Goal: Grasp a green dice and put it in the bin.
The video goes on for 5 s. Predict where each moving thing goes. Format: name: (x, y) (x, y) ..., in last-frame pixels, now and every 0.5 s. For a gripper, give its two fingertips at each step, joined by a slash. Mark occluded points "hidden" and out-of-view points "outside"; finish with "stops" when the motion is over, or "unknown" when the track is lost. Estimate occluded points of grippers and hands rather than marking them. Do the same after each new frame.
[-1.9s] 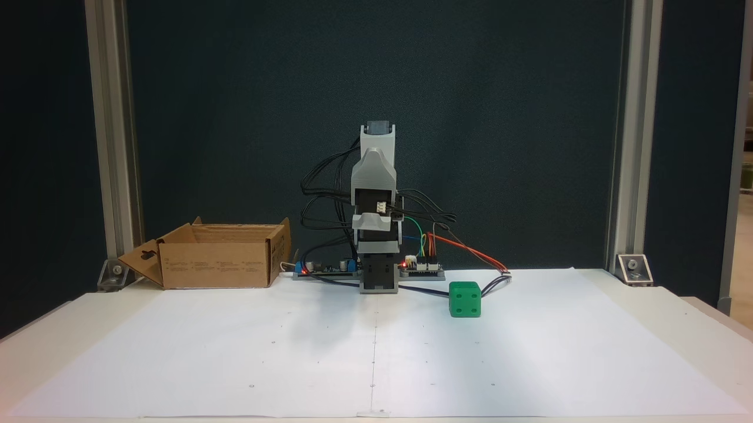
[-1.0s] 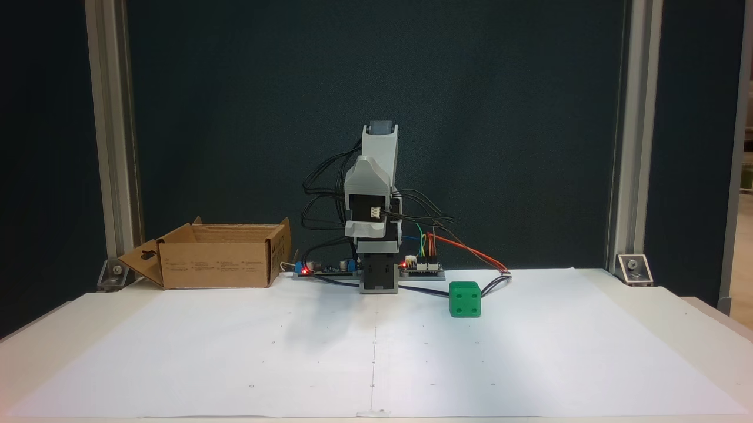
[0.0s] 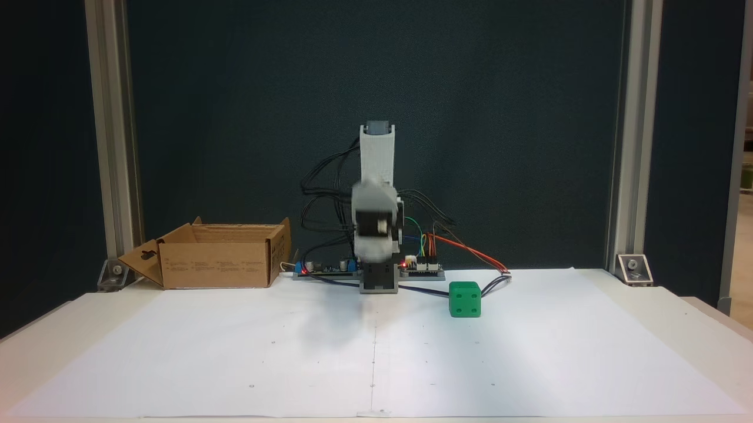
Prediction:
grey robot gripper: (372, 181)/(373, 255) (372, 162)/(376, 229) (409, 186)/(409, 226) (447, 210)/(441, 224) (468, 230)/(459, 227) (465, 244)/(456, 239) (462, 258)/(453, 251) (459, 268)/(451, 260) (456, 270)/(449, 263) stops

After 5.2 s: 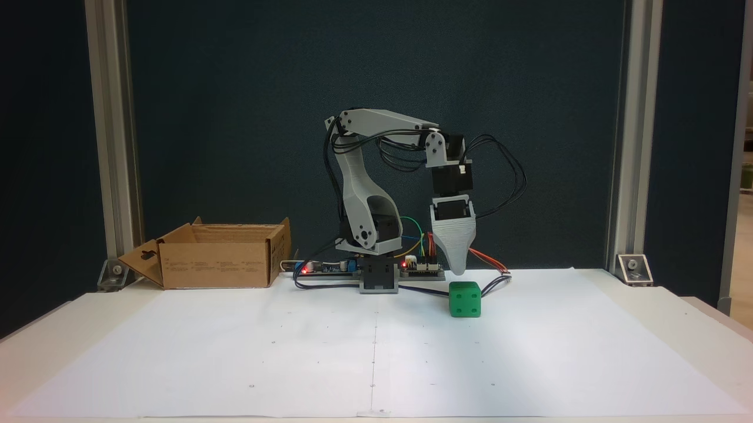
green dice: (465, 300) (465, 300) (465, 300) (465, 300) (465, 299) (461, 297) (444, 224) (413, 193) (261, 194) (216, 195) (234, 235)
grey robot gripper: (459, 274)/(452, 267) (462, 294)/(456, 286) (464, 304)/(460, 294) (466, 313)/(463, 301) (463, 318)/(465, 304) (458, 315)/(461, 302) (435, 241)/(446, 232) (401, 209)/(420, 204) (231, 199)/(275, 213) (194, 196)/(229, 207) (215, 240)/(252, 243)

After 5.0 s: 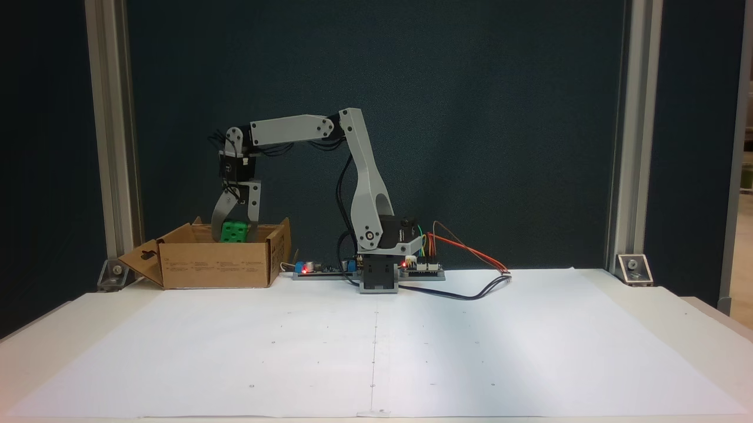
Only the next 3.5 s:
grey robot gripper: (215, 240)/(252, 243) (184, 213)/(236, 232) (138, 99)/(168, 156) (332, 141)/(349, 210) (372, 179)/(376, 242) (371, 179)/(372, 247) (370, 159)/(370, 228) (369, 143)/(368, 214)

